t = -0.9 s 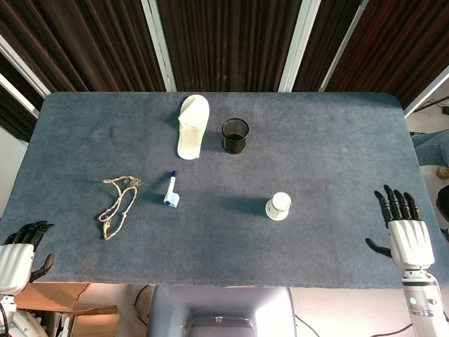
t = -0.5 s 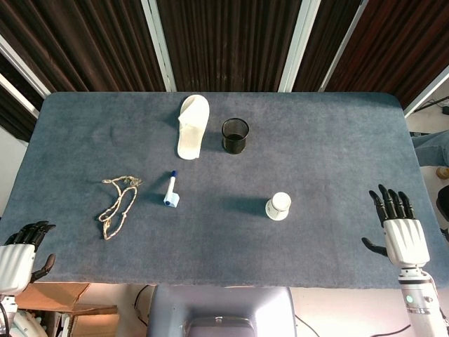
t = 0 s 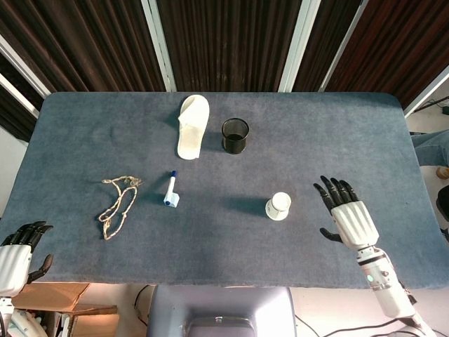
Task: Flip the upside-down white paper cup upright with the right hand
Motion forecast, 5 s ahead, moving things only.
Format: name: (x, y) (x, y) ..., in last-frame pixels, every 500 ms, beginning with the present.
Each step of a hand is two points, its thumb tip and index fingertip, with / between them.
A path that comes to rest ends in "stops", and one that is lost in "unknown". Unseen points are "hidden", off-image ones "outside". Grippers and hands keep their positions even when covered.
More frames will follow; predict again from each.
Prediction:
white paper cup: (278, 206) (278, 206) (278, 206) (278, 205) (277, 203) (275, 206) (278, 212) (293, 210) (296, 213) stops
right robot hand: (321, 229)/(314, 184) (285, 218)/(276, 182) (282, 213)/(275, 184) (283, 212)/(276, 186) (282, 210)/(277, 186) (281, 213)/(278, 189) (287, 218)/(281, 194) (305, 217)/(294, 186) (305, 225)/(291, 186) (300, 230)/(288, 199) (296, 230)/(286, 201)

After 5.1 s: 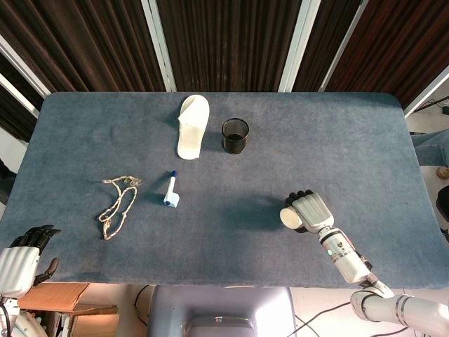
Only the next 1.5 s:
white paper cup: (294, 216) (283, 212) (286, 212) (280, 208)
right robot hand: (295, 230)/(286, 201) (281, 225)/(276, 199) (285, 227)/(278, 199) (288, 224)/(284, 186)

